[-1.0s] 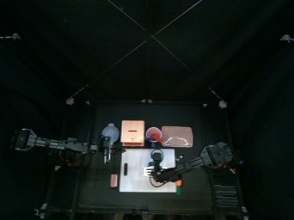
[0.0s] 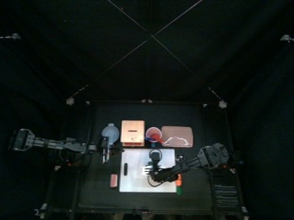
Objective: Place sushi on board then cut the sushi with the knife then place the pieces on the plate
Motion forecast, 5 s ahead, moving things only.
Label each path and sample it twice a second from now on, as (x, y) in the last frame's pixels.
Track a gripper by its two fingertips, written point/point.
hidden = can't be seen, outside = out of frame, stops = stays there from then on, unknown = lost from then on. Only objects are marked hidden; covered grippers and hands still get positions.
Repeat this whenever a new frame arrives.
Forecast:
right gripper: (147, 169)/(159, 168) (149, 165)/(161, 161) (151, 162)/(163, 154) (154, 157)/(165, 146) (159, 148)/(167, 136) (160, 143)/(166, 129) (157, 144)/(160, 130) (155, 145)/(157, 131) stops

